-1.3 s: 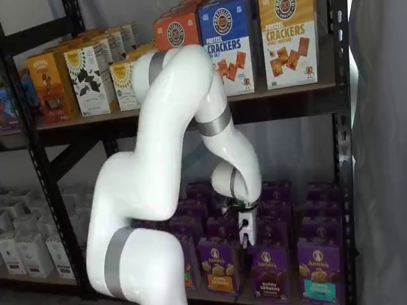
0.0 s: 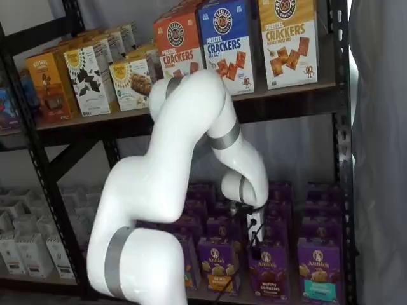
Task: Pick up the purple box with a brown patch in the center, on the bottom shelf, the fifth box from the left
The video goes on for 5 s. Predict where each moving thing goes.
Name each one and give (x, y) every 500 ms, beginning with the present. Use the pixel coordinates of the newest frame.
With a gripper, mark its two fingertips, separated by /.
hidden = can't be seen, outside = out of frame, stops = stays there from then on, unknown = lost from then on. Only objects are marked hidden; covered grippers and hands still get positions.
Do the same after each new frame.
purple Bunny Grahams box with brown patch: (270, 272) (270, 272) (270, 272) (269, 272) (269, 272) (269, 272) (268, 273) (268, 274) (262, 275) (255, 276) (251, 277)
gripper: (257, 256)/(260, 234) (261, 262)/(263, 241) (261, 264)/(264, 243) (261, 264)/(263, 246) (262, 263)/(263, 247) (262, 262)/(263, 249) (262, 261)/(263, 251) (261, 261)/(262, 251) (259, 263)/(260, 254) (249, 264)/(251, 254) (243, 262)/(245, 252)

